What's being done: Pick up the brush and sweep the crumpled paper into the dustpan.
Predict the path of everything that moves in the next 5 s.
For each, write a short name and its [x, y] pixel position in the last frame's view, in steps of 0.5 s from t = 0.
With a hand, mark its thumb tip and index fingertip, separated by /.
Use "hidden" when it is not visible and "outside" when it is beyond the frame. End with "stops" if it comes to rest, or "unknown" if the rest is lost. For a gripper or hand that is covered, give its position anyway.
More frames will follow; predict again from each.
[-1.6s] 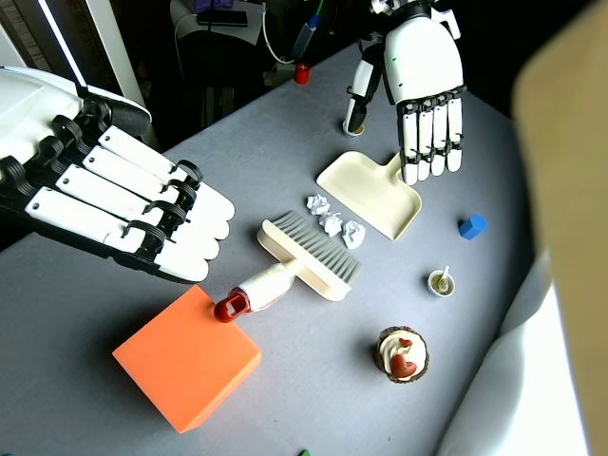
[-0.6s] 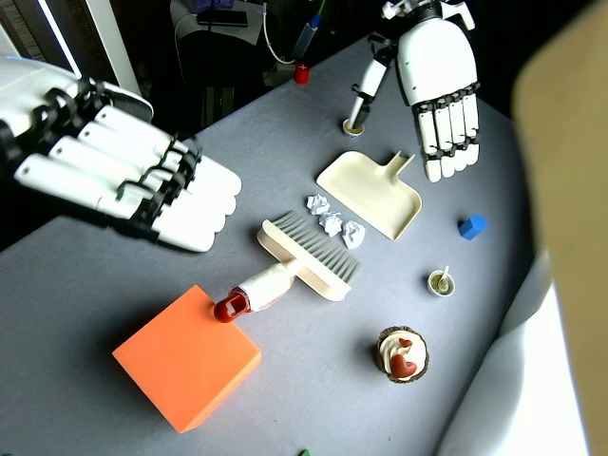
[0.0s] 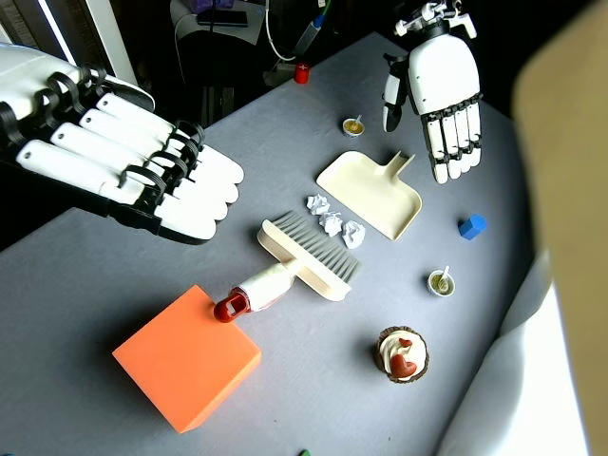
left robot hand: [148, 105]/[207, 234] [148, 113]/[206, 243] [148, 122]/[204, 252] [147, 131]/[202, 261] [148, 130]/[206, 256] [148, 130]/[209, 252] [148, 131]/[209, 250] [150, 132]/[210, 250] [152, 131]/[212, 246] [155, 135]/[218, 243] [161, 146]/[231, 239]
right robot hand: [389, 130]/[442, 181] [387, 135]/[436, 183] [385, 140]/[430, 184] [383, 144]/[424, 185] [380, 145]/[418, 184] [377, 149]/[411, 184] [373, 153]/[405, 183] [375, 157]/[405, 183] [376, 158]/[406, 183] [380, 160]/[407, 183] [387, 163]/[409, 184]

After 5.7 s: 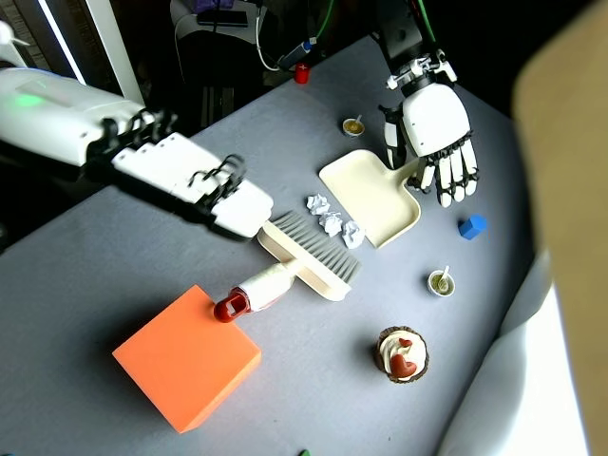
cream hand brush with red-tipped handle: [295, 264] [295, 264] [295, 264] [295, 264] [295, 264] [295, 264] [295, 264] [268, 255] [271, 255] [271, 229] [263, 237]
cream dustpan: [372, 197] [374, 203] [374, 208] [374, 209] [373, 209] [378, 204] stops
left robot hand: [169, 162]/[249, 233] [195, 226]/[280, 228] [210, 252]/[285, 261] [219, 274]/[296, 299] [228, 300]/[308, 335] [237, 294]/[318, 315] [236, 294]/[312, 326] [224, 294]/[241, 309] [226, 297]/[239, 307] [223, 274]/[239, 282] [236, 298]/[231, 284]

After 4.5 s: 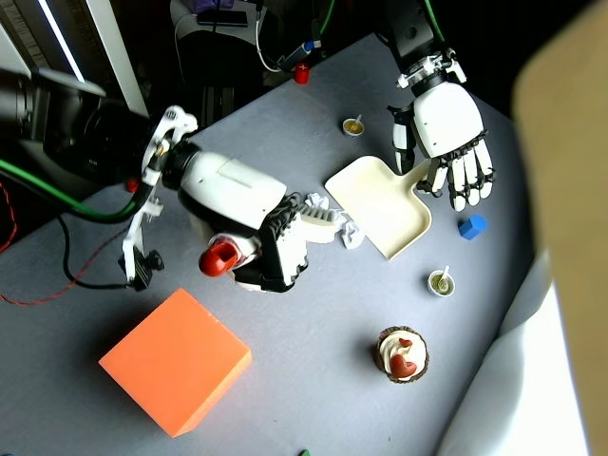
cream hand brush with red-tipped handle: [271, 229] [263, 237] [271, 239] [297, 231] [323, 223] [335, 219] [344, 217] [355, 217] [360, 218] [364, 215] [369, 211]
left robot hand: [223, 274]/[239, 282] [236, 298]/[231, 284] [239, 302]/[240, 276] [274, 290]/[279, 266] [309, 278]/[317, 256] [326, 270]/[334, 250] [339, 264]/[346, 244] [350, 261]/[357, 242] [351, 268]/[359, 248] [355, 264]/[362, 244] [361, 258]/[367, 238]

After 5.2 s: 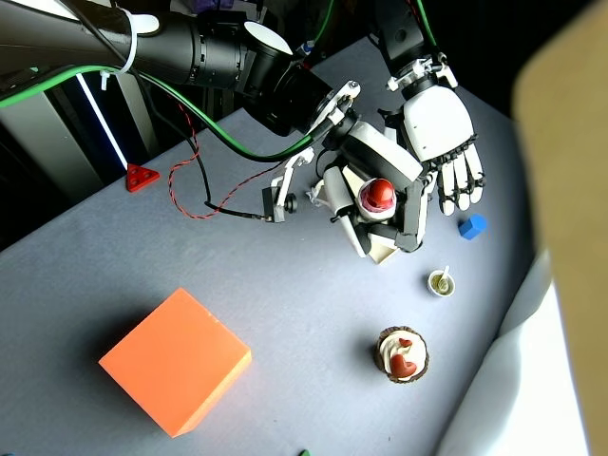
cream hand brush with red-tipped handle: [372, 208] [378, 207] [353, 207] [333, 207] [333, 207] [356, 195] [372, 190] [378, 187] [373, 187] [369, 185] [370, 180]
crumpled white paper ball: [317, 197] [316, 205] [314, 205] hidden hidden hidden hidden [336, 185] hidden hidden hidden
left robot hand: [365, 255]/[371, 236] [379, 255]/[385, 233] [349, 255]/[353, 231] [328, 254]/[333, 231] [327, 256]/[333, 234] [349, 240]/[354, 220] [370, 237]/[374, 219] [378, 231]/[379, 211] [375, 233]/[376, 211] [371, 231]/[373, 208] [371, 224]/[373, 201]

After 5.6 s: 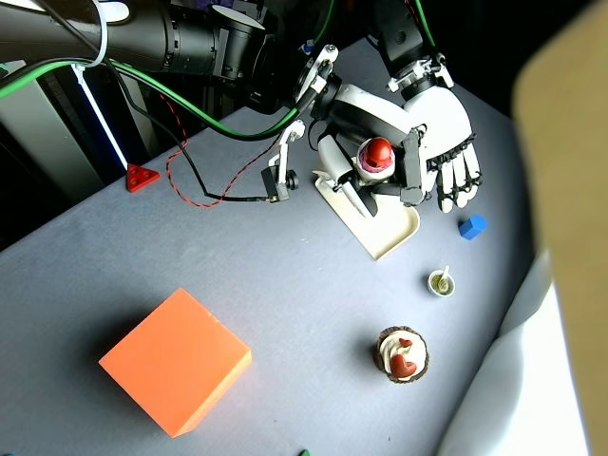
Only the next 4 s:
cream hand brush with red-tipped handle: [371, 174] [355, 180] [336, 186] [308, 189] [280, 192] [269, 212] [245, 254] [243, 260] [243, 260]
left robot hand: [371, 216]/[372, 192] [353, 231]/[353, 212] [331, 244]/[329, 230] [290, 245]/[285, 234] [249, 246]/[241, 237] [236, 239]/[249, 257] [220, 227]/[270, 272] [208, 229]/[263, 285] [154, 255]/[227, 300]
right robot hand: [394, 175]/[411, 189] [395, 174]/[414, 190] [396, 174]/[417, 192] [394, 176]/[419, 200] [391, 178]/[422, 208] [390, 180]/[426, 211] [393, 180]/[432, 212] [405, 180]/[450, 216] [404, 178]/[459, 215]

